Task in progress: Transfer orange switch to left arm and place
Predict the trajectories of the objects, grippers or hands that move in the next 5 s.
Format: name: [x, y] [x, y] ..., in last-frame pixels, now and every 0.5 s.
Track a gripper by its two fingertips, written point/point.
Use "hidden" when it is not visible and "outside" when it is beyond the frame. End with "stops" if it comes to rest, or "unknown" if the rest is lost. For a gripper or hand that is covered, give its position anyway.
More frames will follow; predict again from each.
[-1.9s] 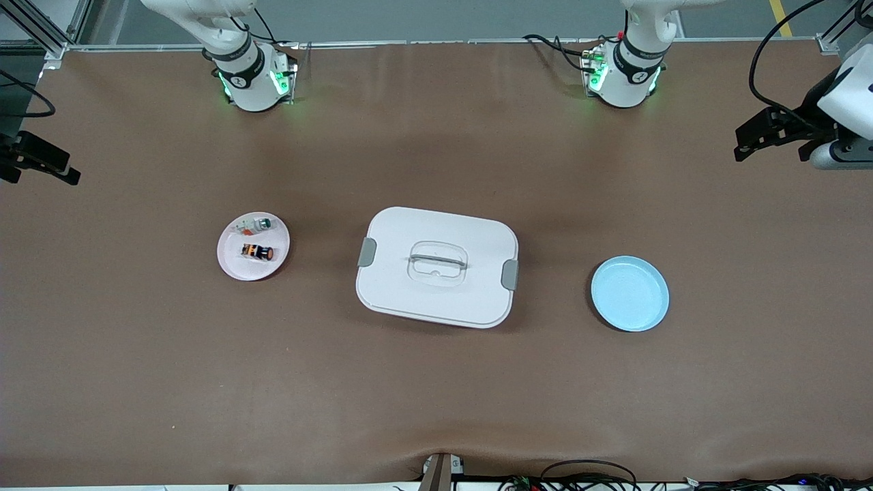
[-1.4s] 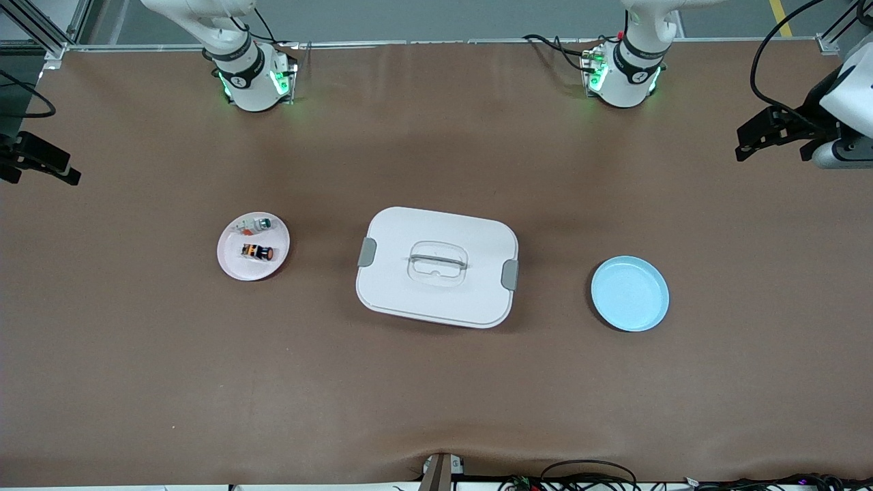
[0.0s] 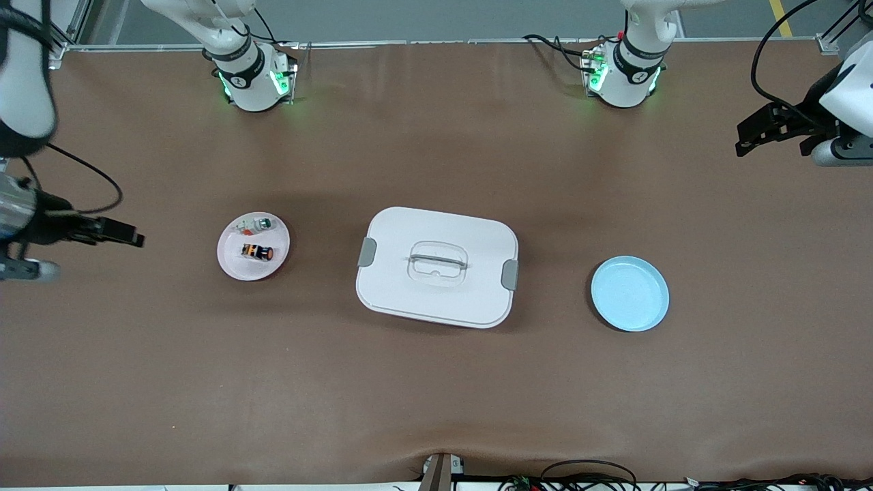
robot's right gripper: [99, 241]/[142, 243] [170, 260]/[208, 260] [200, 261]/[236, 260] [213, 264]/[247, 265] [227, 261]/[260, 261] [237, 260]/[270, 259] [231, 258]/[264, 257] [232, 255]/[265, 254] [234, 255]/[266, 254] stops

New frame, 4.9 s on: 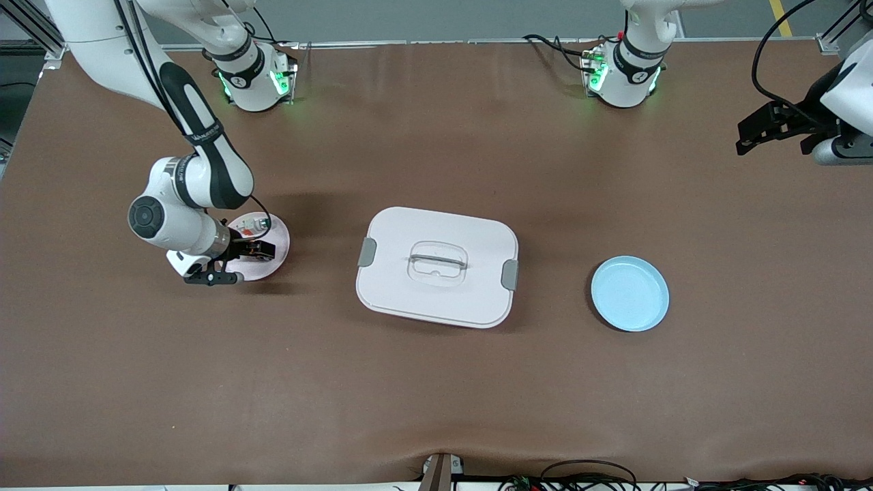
orange and black switch: [258, 252] [261, 251] [261, 250] [262, 250] [269, 248] [308, 239] [354, 227] [413, 215] [478, 207] [521, 193] [535, 190]
robot's left gripper: [740, 150]/[799, 150] [740, 151]/[799, 150] [740, 151]/[799, 150] [740, 151]/[799, 150] [741, 151]/[799, 150] [738, 151]/[796, 150] [694, 156]/[747, 160] [634, 185]/[680, 195] [568, 200]/[608, 208] [550, 203]/[586, 211] [541, 200]/[573, 207]
robot's right gripper: [238, 255]/[270, 255] [241, 254]/[273, 254] [242, 253]/[274, 253] [248, 253]/[271, 254] [250, 248]/[275, 251] [281, 236]/[305, 244] [352, 214]/[375, 231] [412, 206]/[426, 235] [480, 203]/[486, 237] [529, 187]/[529, 222] [547, 188]/[546, 224]

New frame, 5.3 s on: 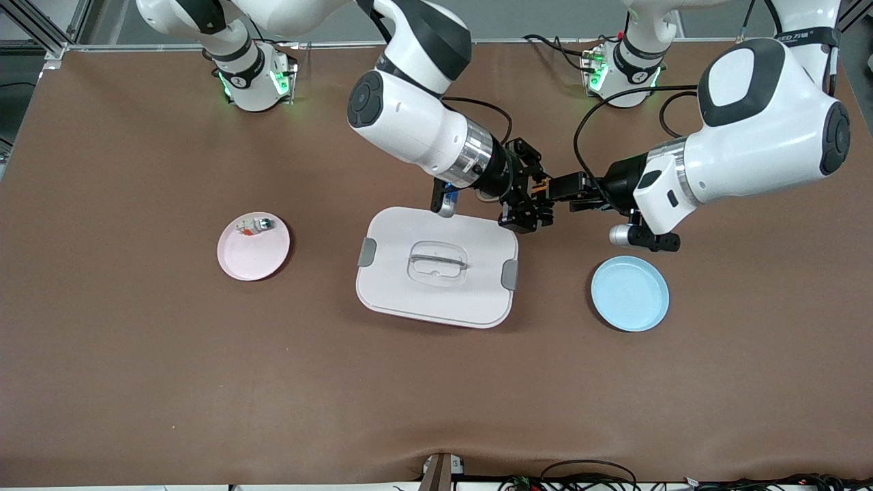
orange and black switch: [540, 190] [542, 190] [542, 190] [542, 190] [553, 199] [585, 221] [607, 235] [627, 250] [642, 264] [638, 272] [636, 278]
robot's left gripper: [539, 199]/[570, 205] [537, 197]/[564, 204] [536, 197]/[552, 201] [536, 197]/[552, 201] [541, 199]/[558, 203] [575, 210]/[594, 217] [625, 221]/[642, 235] [646, 238]/[659, 255] [645, 254]/[653, 273] [644, 264]/[647, 282] [637, 273]/[638, 290]
robot's right gripper: [552, 186]/[550, 223] [554, 186]/[552, 222] [556, 186]/[553, 222] [556, 185]/[553, 222] [556, 179]/[551, 228] [483, 188]/[498, 232] [373, 204]/[412, 226] [247, 228]/[294, 231] [127, 230]/[179, 225] [107, 214]/[162, 211] [94, 210]/[148, 209]

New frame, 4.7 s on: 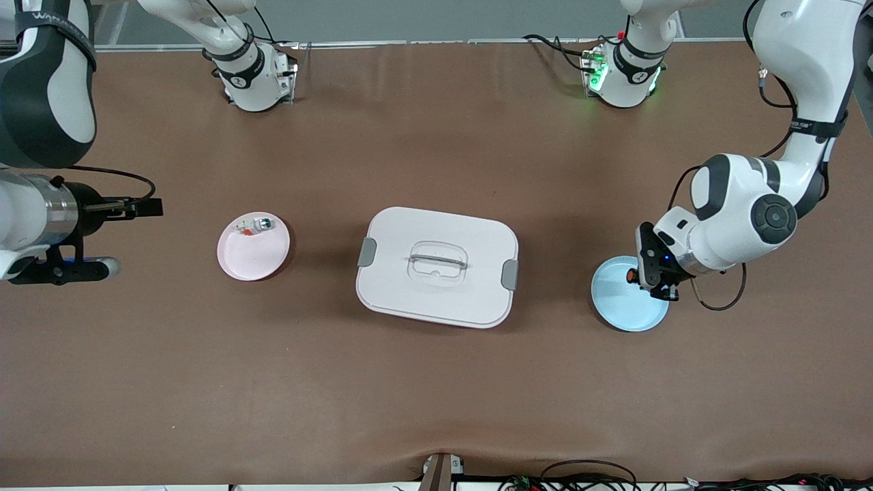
robot's left gripper: [642, 270]/[644, 287] [635, 275]/[636, 292] [637, 281]/[638, 297] [636, 276]/[640, 292] [634, 274]/[640, 294] [644, 273]/[656, 308] [670, 261]/[691, 299] [703, 232]/[740, 268] [701, 212]/[752, 238] [682, 201]/[734, 210] [675, 202]/[728, 200]
robot's right gripper: [104, 210]/[158, 207] [83, 209]/[136, 209] [59, 214]/[115, 213] [63, 211]/[119, 211] [64, 200]/[119, 203] [61, 196]/[116, 200] [62, 191]/[115, 195] [65, 189]/[118, 193] [64, 185]/[117, 189] [68, 181]/[121, 184] [71, 180]/[124, 183]

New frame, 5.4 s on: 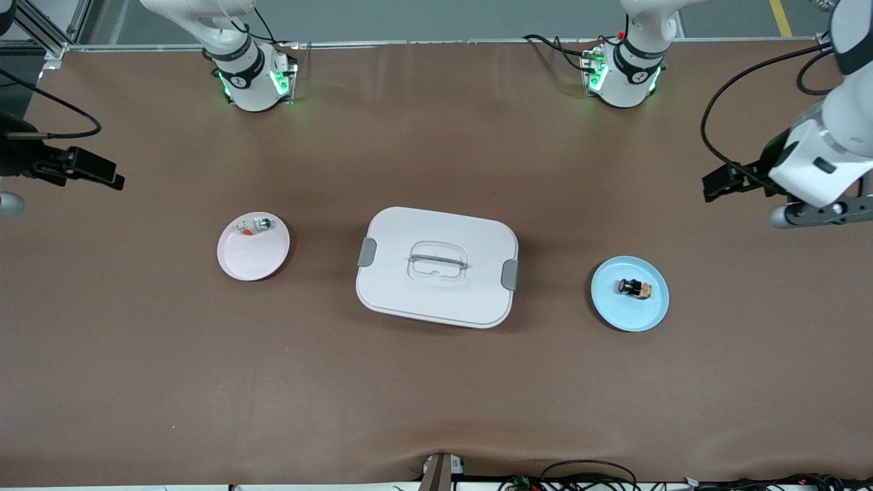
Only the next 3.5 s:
robot's left gripper: [709, 197]/[764, 191] [729, 198]/[785, 190] [737, 189]/[796, 181] [736, 178]/[798, 173] [741, 174]/[802, 170] [726, 167]/[785, 167] [722, 157]/[780, 157] [728, 152]/[787, 152]
robot's right gripper: [68, 181]/[121, 184] [63, 185]/[116, 189] [57, 192]/[110, 196] [54, 195]/[108, 197] [52, 194]/[107, 195] [45, 196]/[102, 195] [42, 197]/[100, 196] [39, 198]/[96, 200]

